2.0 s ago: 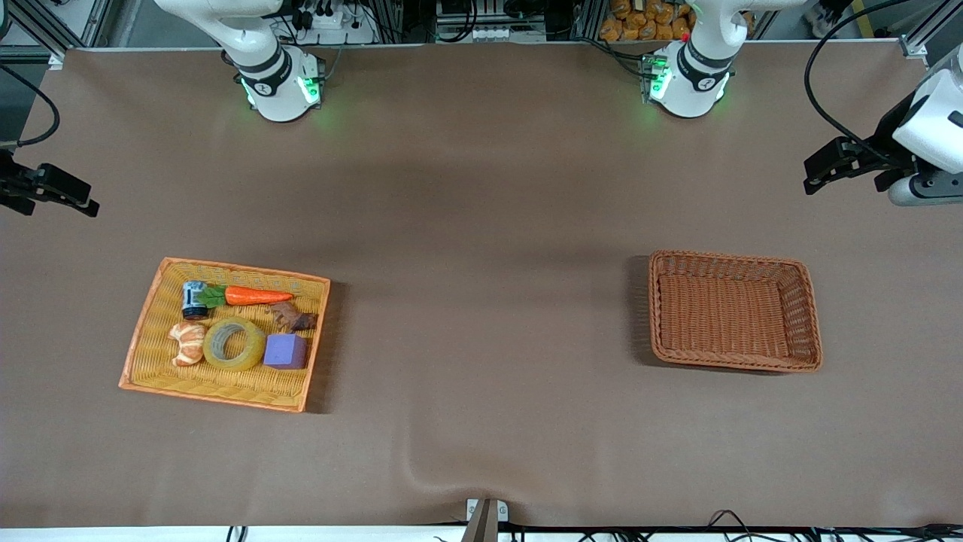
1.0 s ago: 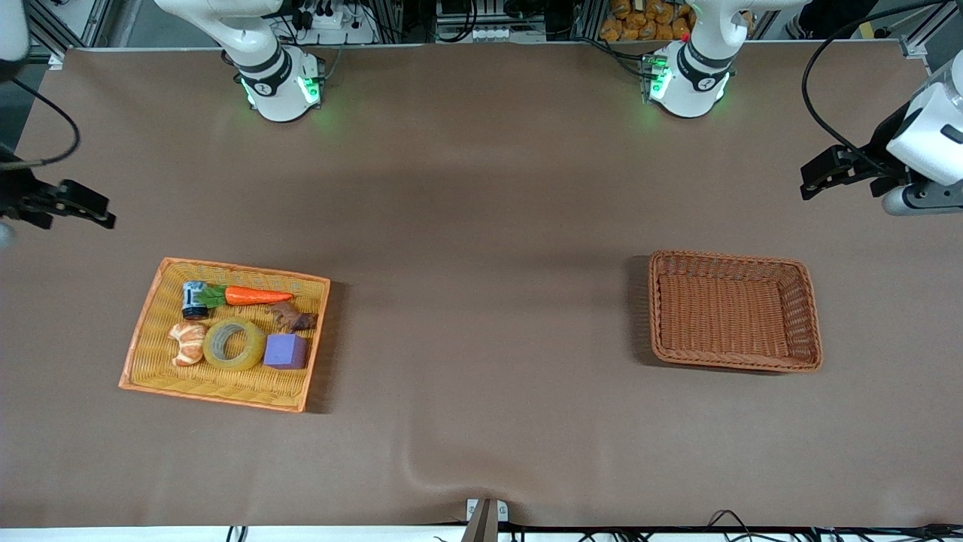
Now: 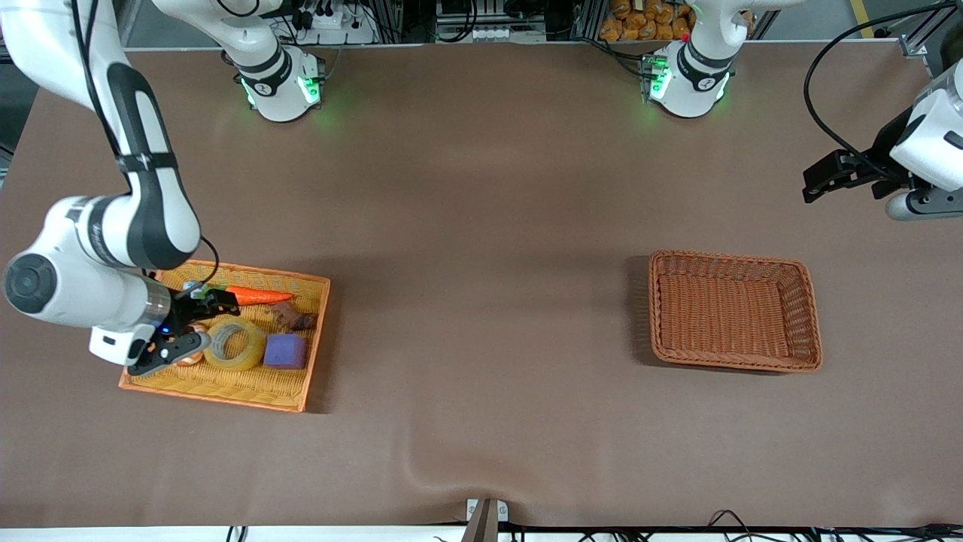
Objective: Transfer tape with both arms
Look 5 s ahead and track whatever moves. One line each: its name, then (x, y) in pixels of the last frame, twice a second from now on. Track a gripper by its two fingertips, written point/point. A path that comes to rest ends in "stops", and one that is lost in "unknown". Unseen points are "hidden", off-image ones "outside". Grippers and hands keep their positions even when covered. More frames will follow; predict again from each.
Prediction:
yellow tape roll: (235, 345) (235, 345) (235, 345) (227, 347) (254, 341) (374, 314) (484, 295) (493, 293) (501, 292) stops
robot's left gripper: (808, 198)/(871, 194) (810, 198)/(873, 194) (810, 198)/(873, 194) (808, 200)/(871, 196) (807, 202)/(869, 198) (806, 204)/(868, 199) (805, 205)/(867, 201) (805, 206)/(866, 201) (793, 210)/(854, 207) (716, 240)/(773, 235) (632, 280)/(684, 274)
robot's right gripper: (193, 331)/(234, 311) (219, 340)/(255, 321) (243, 334)/(262, 323) (236, 340)/(245, 335) (242, 326)/(252, 320) (409, 295)/(420, 291) (505, 284)/(514, 281) (491, 295)/(523, 288) (358, 304)/(408, 300) (212, 278)/(265, 279) (109, 227)/(164, 226)

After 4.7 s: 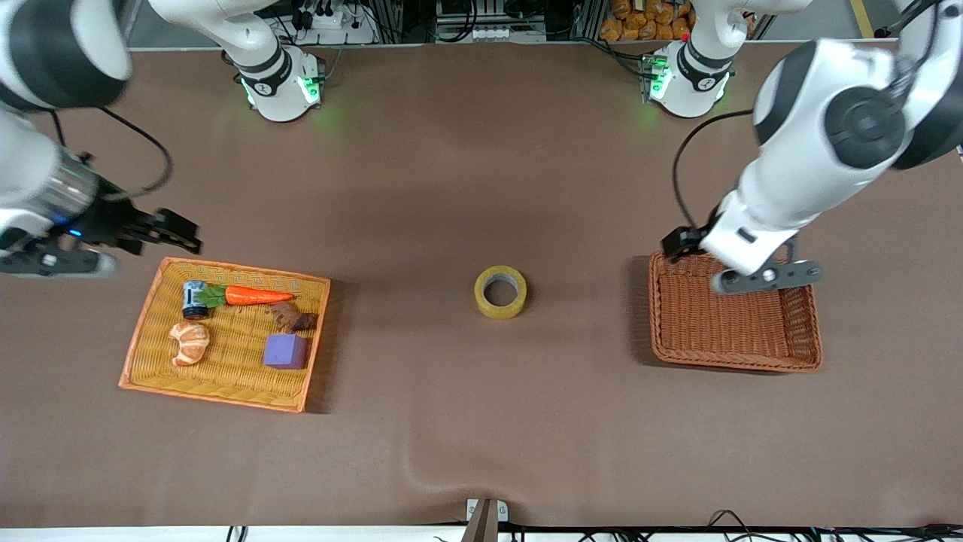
yellow tape roll: (501, 292) (501, 292) (501, 292) (501, 292) (501, 292) (501, 292) (501, 292) (504, 295) (535, 306) (608, 314) (687, 309)
robot's left gripper: (671, 260)/(726, 253) (597, 289)/(644, 283) (528, 297)/(570, 287) (536, 304)/(578, 293) (521, 294)/(563, 285) (503, 281)/(542, 273) (504, 285)/(542, 277) (512, 288)/(530, 284) (541, 303)/(551, 300) (626, 310)/(636, 306) (703, 307)/(714, 306)
robot's right gripper: (141, 248)/(195, 248) (88, 207)/(146, 207) (27, 188)/(85, 192) stops

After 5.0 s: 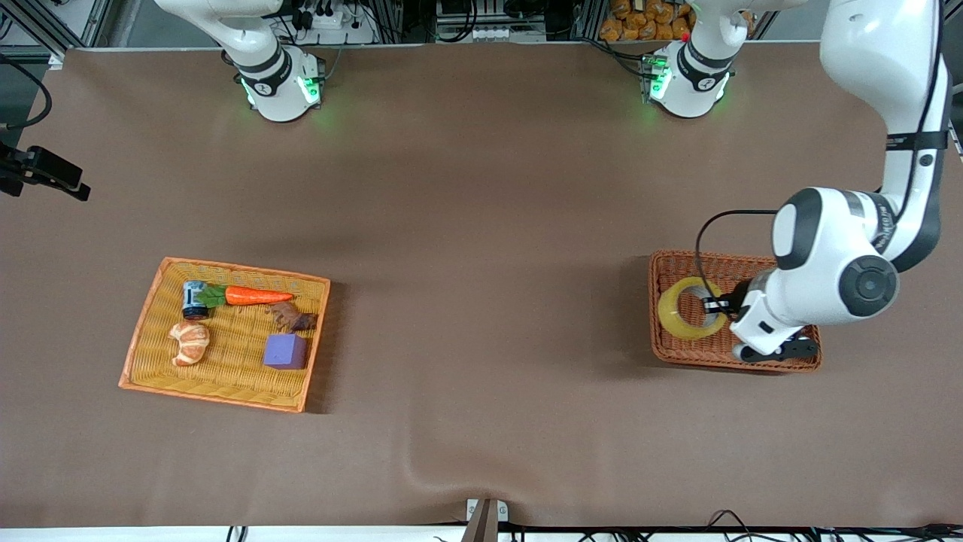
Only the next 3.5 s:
robot's left gripper: (708, 307)/(718, 305) (726, 304)/(736, 304) (723, 303)/(736, 303) (724, 312)/(766, 313) (769, 309)/(820, 311) (801, 272)/(860, 275) (812, 241)/(874, 244) (808, 235)/(871, 239)

